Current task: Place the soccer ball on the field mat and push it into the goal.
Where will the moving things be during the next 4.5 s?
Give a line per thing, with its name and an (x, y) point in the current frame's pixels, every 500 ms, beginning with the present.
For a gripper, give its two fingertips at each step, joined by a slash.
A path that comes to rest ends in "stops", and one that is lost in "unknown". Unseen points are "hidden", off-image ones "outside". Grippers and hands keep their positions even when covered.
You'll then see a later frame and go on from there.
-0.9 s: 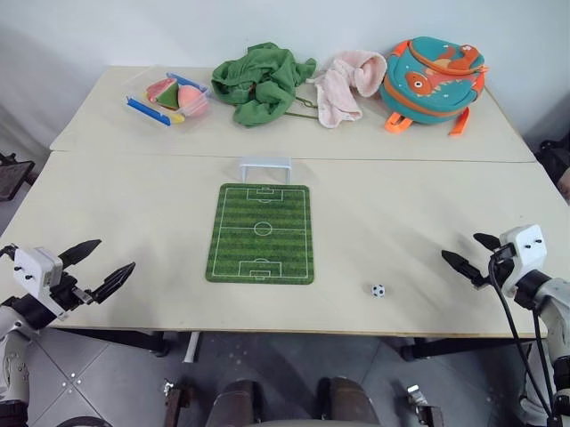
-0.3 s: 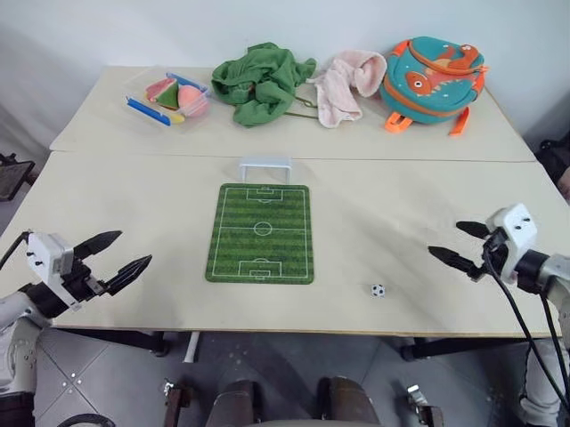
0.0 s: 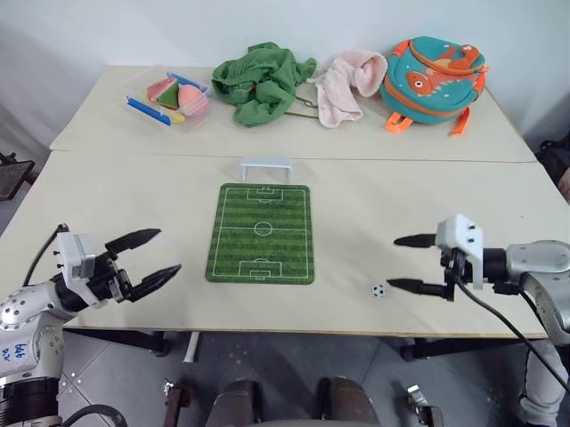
small black-and-white soccer ball: (378, 291) (378, 291) (377, 285) (294, 263) (256, 258) (255, 262) (254, 267) (257, 248) (261, 225) (265, 202)
left gripper: (161, 230)/(182, 265) (174, 249)/(190, 287) (165, 251)/(183, 289) (165, 250)/(183, 287) (163, 256)/(181, 291) (161, 257)/(180, 292) (159, 258)/(180, 294) (157, 249)/(178, 284) (154, 241)/(176, 274) (151, 232)/(174, 264)
right gripper: (394, 242)/(387, 281) (364, 272)/(370, 313) (363, 278)/(365, 292) (282, 256)/(282, 271) (244, 250)/(245, 267) (240, 251)/(242, 273) (237, 253)/(240, 278) (242, 217)/(245, 237) (253, 176)/(256, 189) (265, 135)/(266, 141)

